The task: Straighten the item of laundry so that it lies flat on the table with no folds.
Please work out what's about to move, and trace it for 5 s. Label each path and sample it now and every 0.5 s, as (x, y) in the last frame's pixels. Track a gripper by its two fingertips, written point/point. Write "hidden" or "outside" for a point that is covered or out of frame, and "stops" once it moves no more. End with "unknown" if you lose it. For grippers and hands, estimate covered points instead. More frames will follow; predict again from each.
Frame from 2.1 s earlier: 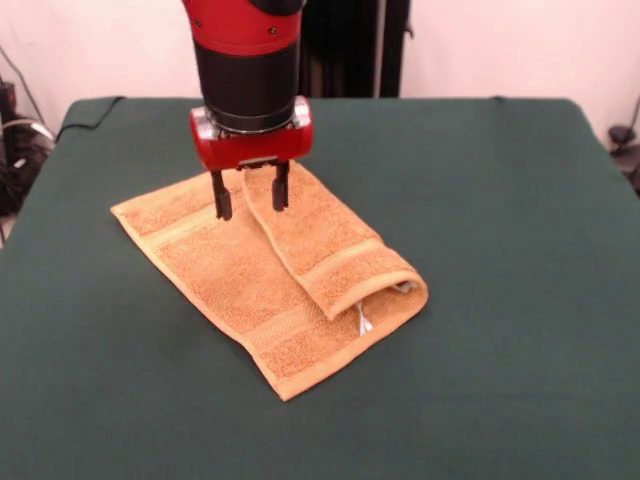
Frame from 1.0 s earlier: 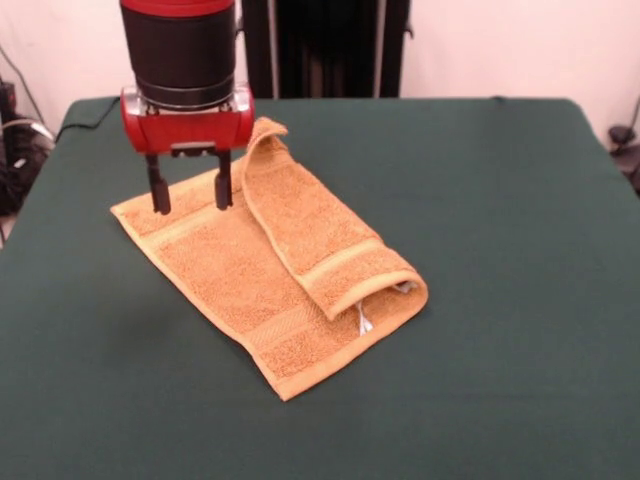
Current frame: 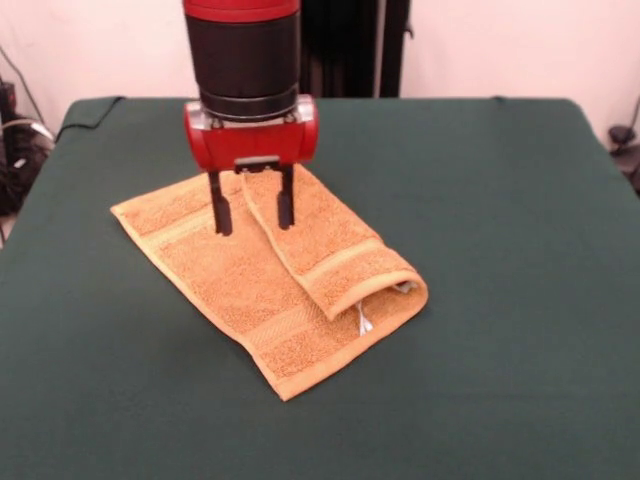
gripper: (282, 225)/(237, 230) (327, 240)/(281, 245) (363, 260)/(322, 266) (373, 271)/(335, 277) (361, 280)/(340, 283) (343, 282)/(343, 282) (335, 280)/(335, 280) (350, 278)/(316, 281) (347, 279)/(310, 282) (342, 285)/(304, 289) (341, 287)/(304, 291)

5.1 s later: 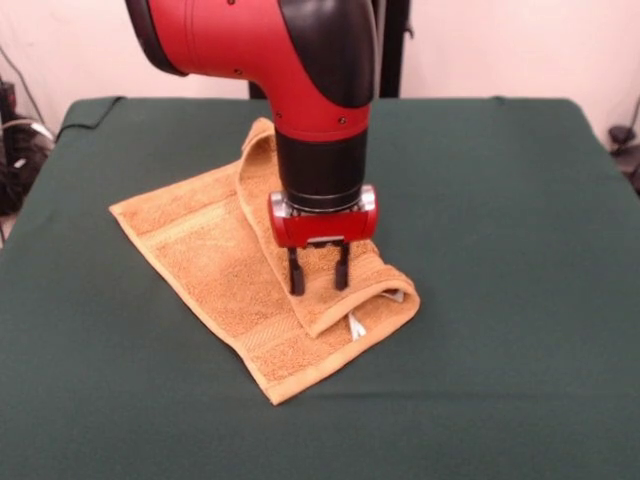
orange towel: (269, 261) (265, 263) (265, 263) (266, 260) (270, 254) (272, 255) (273, 255) (274, 255) (277, 254) stops
gripper: (326, 292)/(309, 293) (314, 295)/(314, 295) (314, 295)/(314, 295) (322, 277)/(322, 277) (326, 249)/(326, 249) (334, 241)/(334, 241) (338, 239)/(338, 239) (347, 238)/(347, 238) (371, 236)/(371, 236) (378, 233)/(378, 233) (403, 233)/(403, 233)

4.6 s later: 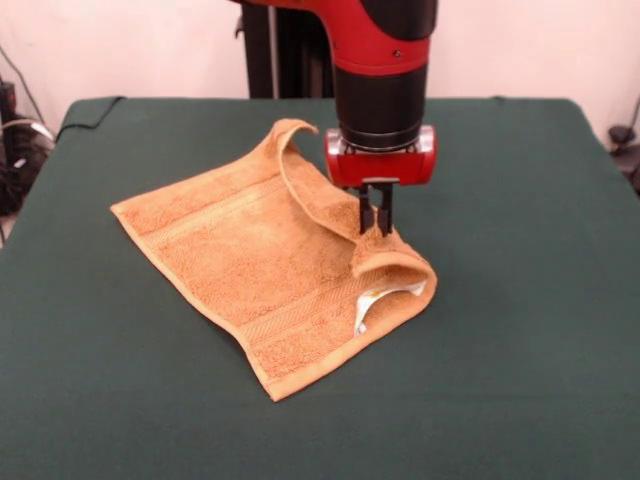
orange towel: (279, 253) (282, 254) (285, 255) (286, 253) (288, 249) (291, 246) (291, 246) (297, 245) stops
gripper: (378, 233)/(378, 233) (403, 233)/(403, 233) (428, 228)/(428, 228) (424, 217)/(424, 217) (400, 208)/(400, 208) (415, 206)/(379, 209) (416, 205)/(379, 209) (375, 209)/(338, 211) (284, 193)/(245, 195) (162, 191)/(120, 190) (59, 194)/(11, 189)

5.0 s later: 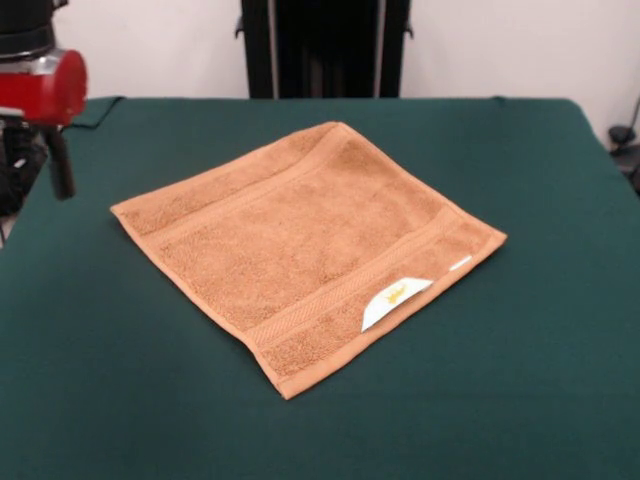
gripper: (57, 194)/(9, 188) outside outside (15, 206)/outside (61, 225)/(10, 220) (133, 247)/(80, 244) (185, 267)/(134, 265) (201, 264)/(153, 262) (222, 254)/(177, 252) (238, 256)/(194, 254) (249, 269)/(203, 266)

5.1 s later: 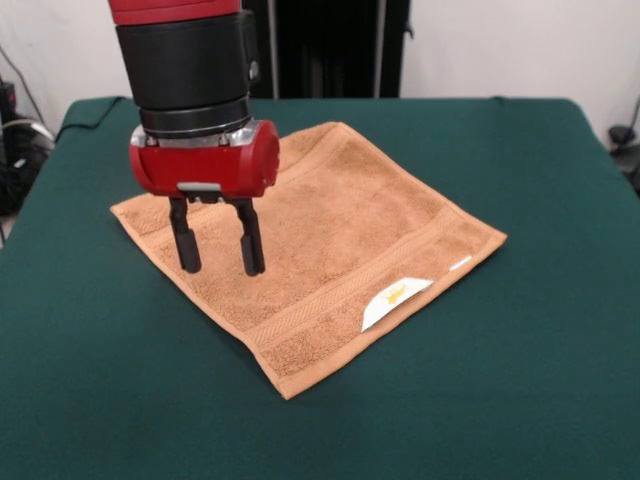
orange towel: (301, 246) (301, 246) (301, 246) (301, 246) (301, 246) (301, 246) (300, 245) (293, 242) (284, 238) stops
gripper: (249, 270)/(203, 267) (235, 282)/(189, 277) (235, 304)/(192, 298) (246, 315)/(205, 309) (288, 323)/(248, 318) (347, 340)/(306, 336) (345, 343)/(307, 339) (294, 325)/(257, 319) (241, 307)/(205, 299) (198, 298)/(198, 298) (194, 298)/(194, 298)

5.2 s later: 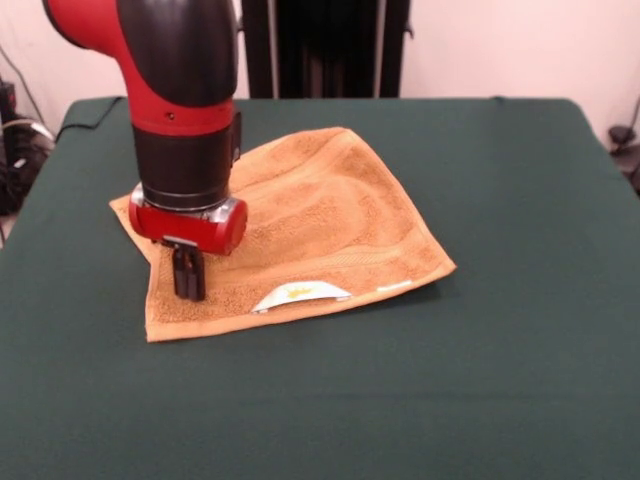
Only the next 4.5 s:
gripper: (189, 295)/(189, 295) (181, 289)/(143, 278) (168, 286)/(130, 274) (143, 285)/(106, 273) (140, 296)/(104, 285) (148, 311)/(114, 301) (165, 322)/(130, 313) (193, 326)/(158, 320) (190, 324)/(172, 321) (184, 322)/(184, 322)

